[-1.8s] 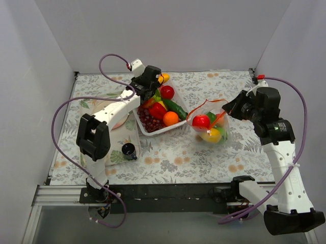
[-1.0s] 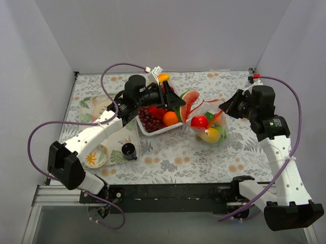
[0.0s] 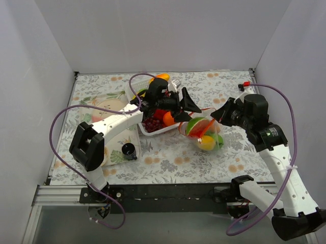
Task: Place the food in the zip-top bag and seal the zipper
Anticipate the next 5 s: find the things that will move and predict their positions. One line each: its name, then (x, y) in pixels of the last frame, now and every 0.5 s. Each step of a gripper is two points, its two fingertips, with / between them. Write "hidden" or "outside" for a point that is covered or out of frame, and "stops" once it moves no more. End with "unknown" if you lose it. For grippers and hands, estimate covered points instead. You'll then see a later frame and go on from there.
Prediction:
watermelon slice: (200, 128) (216, 136) (219, 134) (218, 133) (218, 134) (217, 134) (217, 135) (217, 135) stops
orange: (171, 118) (171, 118) (171, 118) (171, 118) (171, 118) (170, 118) (170, 114) (181, 114) (199, 120) (207, 122) (208, 121)
robot's left gripper: (194, 120)/(201, 112) (193, 117)/(200, 113) (168, 98)/(181, 96) (156, 111)/(170, 110) (162, 118)/(177, 117) (166, 119)/(178, 119) (164, 113)/(177, 112) (170, 108)/(182, 107) (194, 118)/(206, 118) (195, 115)/(211, 115) (179, 108)/(186, 108)
robot's right gripper: (212, 114)/(212, 114) (215, 112)/(215, 112) (218, 109)/(218, 109) (218, 110)/(218, 110) (217, 112)/(217, 112) (217, 112)/(217, 112) (216, 113)/(216, 113) (214, 112)/(214, 112) stops

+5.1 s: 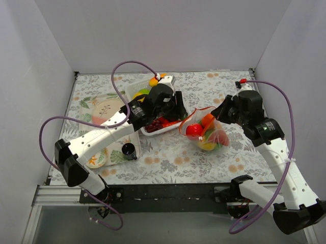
watermelon slice: (216, 137) (216, 137) (217, 137) (206, 136) (208, 134) (210, 133) stops
red apple: (194, 131) (194, 131) (196, 130) (198, 127) (201, 127) (205, 127) (207, 127) stops
yellow lemon: (206, 143) (206, 143) (208, 143) (193, 137) (196, 139) (198, 141) (200, 141) (200, 141) (202, 139) stops
robot's left gripper: (177, 111)/(186, 111) (174, 123)/(182, 124) (186, 123)/(186, 123) (200, 112)/(200, 112) (198, 115)/(198, 115) (201, 117)/(201, 117) (203, 117)/(203, 117) (204, 117)/(204, 117) (192, 121)/(202, 124) (190, 146)/(197, 152) (198, 147)/(208, 156)
robot's right gripper: (212, 112)/(212, 112) (212, 112)/(212, 112) (212, 113)/(212, 113) (206, 120)/(206, 120) (206, 115)/(209, 116) (202, 103)/(212, 104) (207, 99)/(217, 100) (210, 101)/(211, 101) (215, 99)/(215, 99) (215, 101)/(215, 101) (215, 102)/(215, 102)

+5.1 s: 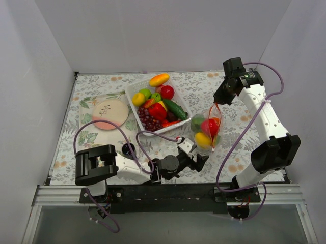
watermelon slice: (212, 133) (212, 133) (212, 133) (212, 133) (212, 133) (212, 134) (209, 138) (205, 144) stops
orange: (214, 124) (214, 124) (214, 124) (214, 124) (214, 124) (214, 124) (214, 128) (211, 134) (211, 134) (211, 134) (208, 136)
clear zip-top bag with orange zipper: (207, 128) (207, 129) (206, 129) (206, 129) (206, 129) (206, 129) (205, 130) (202, 132) stops
red apple: (209, 127) (209, 127) (209, 127) (209, 127) (209, 127) (209, 127) (206, 128) (200, 129) stops
yellow lemon: (203, 140) (203, 140) (203, 140) (204, 141) (204, 141) (204, 141) (199, 141) (191, 141) stops
robot's left gripper: (198, 146)/(209, 155) (203, 148)/(214, 158) (207, 147)/(217, 154) (207, 147)/(216, 155) (210, 149)/(219, 156) (213, 151)/(215, 152) (209, 148)/(209, 148) (190, 141)/(190, 141) (191, 144)/(191, 144) (190, 144)/(196, 148) (194, 141)/(198, 144)

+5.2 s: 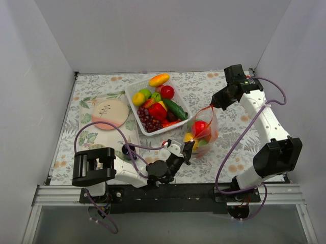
watermelon slice: (205, 146) (191, 152) (178, 156) (174, 158) (174, 158) (174, 158) (173, 158) (173, 158) (169, 154) (165, 151) (161, 151)
orange: (207, 136) (200, 143) (193, 150) (190, 152) (190, 153) (190, 153) (189, 153) (188, 154) (183, 157) (178, 157) (175, 158)
clear zip-top bag with orange zipper: (202, 132) (194, 136) (186, 141) (183, 144) (182, 146) (181, 146) (181, 146) (181, 147) (181, 147) (178, 148) (174, 149)
red apple: (201, 129) (192, 132) (184, 137) (180, 140) (180, 141) (180, 142) (181, 142) (181, 143) (178, 145) (174, 144) (172, 142)
yellow lemon: (191, 141) (181, 145) (170, 147) (166, 147) (166, 148) (166, 148) (166, 148) (165, 147) (164, 144) (164, 140) (162, 140)
robot's left gripper: (195, 141)/(195, 141) (179, 137)/(179, 137) (169, 140)/(169, 140) (164, 146)/(164, 146) (163, 147)/(163, 147) (163, 147)/(163, 147) (163, 147)/(163, 147) (162, 145)/(162, 145) (159, 140)/(159, 140) (156, 134)/(156, 134) (151, 132)/(151, 132)
robot's right gripper: (212, 105)/(212, 105) (200, 92)/(212, 103) (177, 104)/(188, 97) (156, 130)/(158, 116) (156, 150)/(157, 136) (157, 149)/(158, 138) (158, 149)/(159, 141) (159, 146)/(159, 144) (164, 142)/(164, 140) (174, 142)/(174, 140) (185, 143)/(186, 142)

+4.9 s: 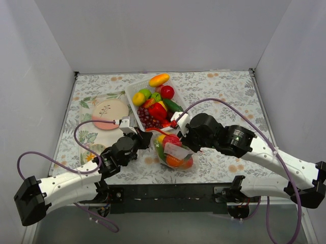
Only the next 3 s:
watermelon slice: (161, 151) (161, 151) (165, 150) (172, 148) (182, 140) (187, 135) (187, 135)
orange: (175, 159) (175, 158) (179, 156) (188, 153) (199, 146) (205, 142) (205, 142)
clear zip-top bag with orange zipper: (174, 149) (174, 149) (178, 148) (187, 145) (198, 140) (204, 136) (204, 136)
red apple: (172, 142) (172, 140) (176, 139) (186, 136) (199, 131) (207, 127) (207, 127)
yellow lemon: (162, 140) (163, 139) (167, 138) (172, 137) hidden hidden hidden
robot's left gripper: (151, 132)/(151, 132) (150, 131)/(150, 131) (152, 131)/(154, 131) (149, 128)/(164, 128) (148, 127)/(164, 127) (153, 120)/(170, 118) unknown
robot's right gripper: (183, 143)/(184, 141) (195, 144)/(197, 142) (203, 143)/(205, 141) (221, 134)/(225, 132) (224, 128)/(240, 127) (197, 108)/(213, 109) unknown

